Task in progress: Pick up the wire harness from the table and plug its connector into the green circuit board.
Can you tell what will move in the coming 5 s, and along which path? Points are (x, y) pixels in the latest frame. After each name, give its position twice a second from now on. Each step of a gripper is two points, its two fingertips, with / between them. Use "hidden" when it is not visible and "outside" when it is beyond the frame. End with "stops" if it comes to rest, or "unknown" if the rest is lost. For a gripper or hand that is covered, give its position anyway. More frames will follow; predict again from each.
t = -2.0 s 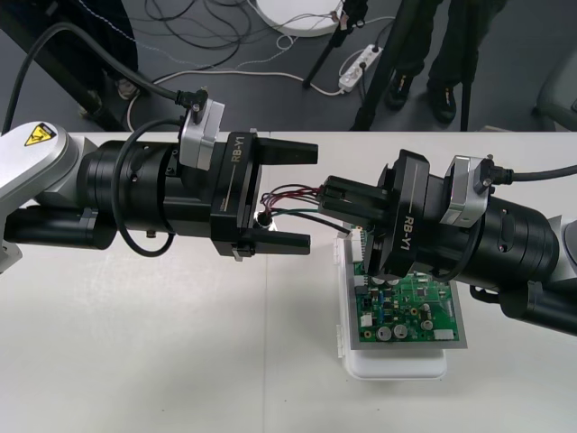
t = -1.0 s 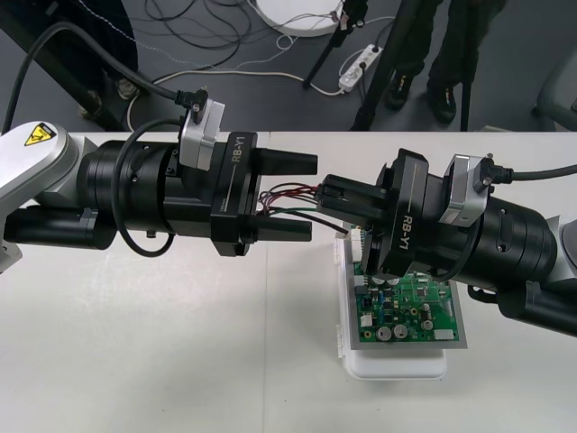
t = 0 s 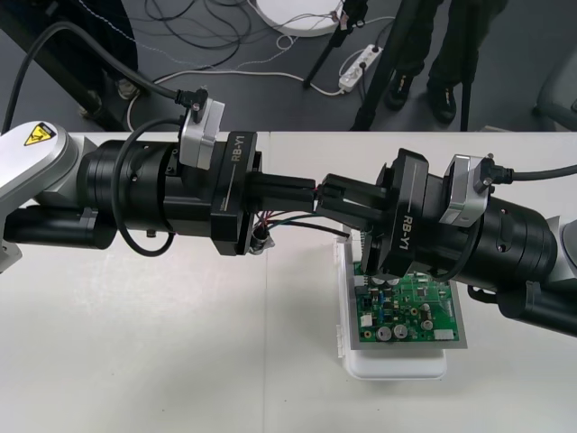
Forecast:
wire harness with black connector: (298, 218) (299, 218) (292, 221) (269, 233) (245, 245) (239, 271) (254, 286) (275, 297) (287, 297) (298, 297) (304, 296)
robot's left gripper: (309, 205)/(310, 202) (310, 205)/(310, 202) (302, 200)/(302, 198) (273, 200)/(273, 198) (245, 231)/(245, 229) (233, 268)/(233, 265) (248, 281)/(248, 279) (273, 298)/(273, 296) (285, 301)/(286, 299) (300, 296)/(300, 293) (311, 296)/(311, 294)
robot's right gripper: (318, 195)/(321, 182) (309, 230)/(330, 144) (326, 234)/(344, 149) (417, 263)/(426, 179) (488, 279)/(491, 209) (527, 287)/(530, 228) (551, 302)/(551, 245) (533, 308)/(533, 252) (502, 304)/(495, 249) (489, 305)/(476, 250) (483, 306)/(475, 249)

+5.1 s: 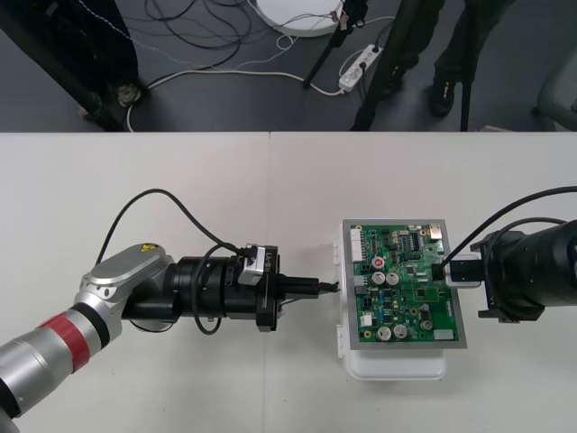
wire harness with black connector: (305, 296) (308, 294) (312, 296) stops
robot's left gripper: (313, 295)/(313, 293) (321, 294)/(321, 292) (327, 298)/(327, 296) (329, 300)/(329, 298) stops
robot's right gripper: (480, 305)/(473, 249) (474, 311)/(464, 255) (470, 311)/(461, 255) (466, 311)/(456, 254) (462, 312)/(452, 256) (455, 311)/(448, 254) stops

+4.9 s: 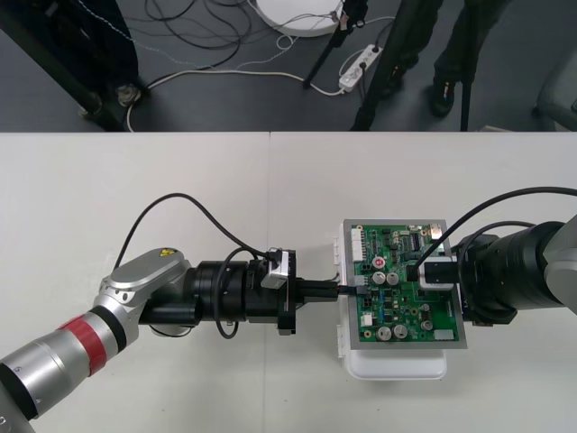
wire harness with black connector: (316, 295) (316, 294) (316, 294) (312, 292) (297, 292) (277, 294) (271, 295) (288, 298) (299, 300) (303, 298) (309, 298)
robot's left gripper: (332, 299)/(332, 296) (332, 297)/(332, 295) (332, 297)/(332, 295) (329, 295)/(329, 292) (308, 291)/(308, 289) (280, 292)/(280, 290) (276, 298)/(276, 296) (296, 300)/(296, 298) (306, 303)/(306, 301) (317, 299)/(317, 297) (325, 300)/(325, 298)

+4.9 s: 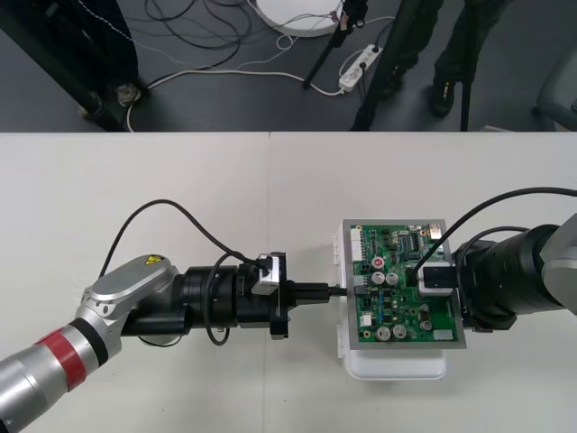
wire harness with black connector: (307, 298) (313, 298) (314, 298) (315, 297) (319, 297) stops
robot's left gripper: (323, 300)/(323, 298) (330, 300)/(330, 298) (331, 301)/(331, 299) (332, 299)/(332, 297) (334, 298)/(334, 296) (338, 299)/(337, 296) (342, 298)/(341, 296) (341, 298)/(341, 296) (338, 310)/(335, 278) (318, 319)/(312, 263) (264, 322)/(264, 266)
robot's right gripper: (455, 316)/(449, 260) (455, 316)/(448, 260) (455, 317)/(448, 260) (456, 316)/(447, 260) (457, 316)/(448, 260) (457, 317)/(448, 260) (458, 317)/(449, 261) (458, 317)/(449, 261) (458, 315)/(450, 259) (481, 315)/(473, 260) (494, 300)/(488, 246)

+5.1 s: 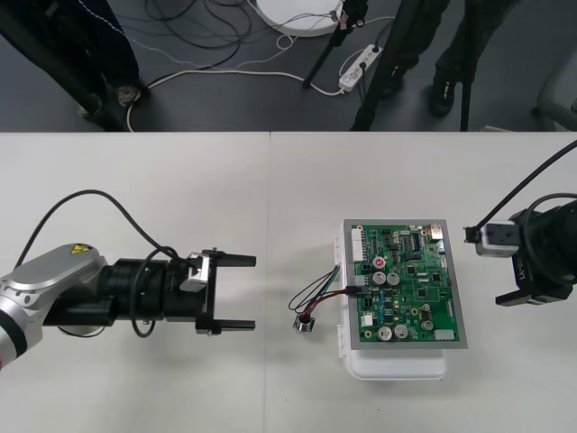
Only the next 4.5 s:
robot's left gripper: (250, 326)/(253, 270) (182, 346)/(190, 286) (128, 343)/(146, 279) (88, 333)/(111, 263) (51, 318)/(78, 245) (20, 308)/(52, 232) (13, 304)/(47, 228) stops
robot's right gripper: (496, 294)/(489, 239) (541, 285)/(529, 222) outside outside outside/(565, 192) (569, 284)/(551, 207) (568, 296)/(549, 219) (572, 293)/(551, 213) (575, 292)/(557, 215) (575, 294)/(558, 217)

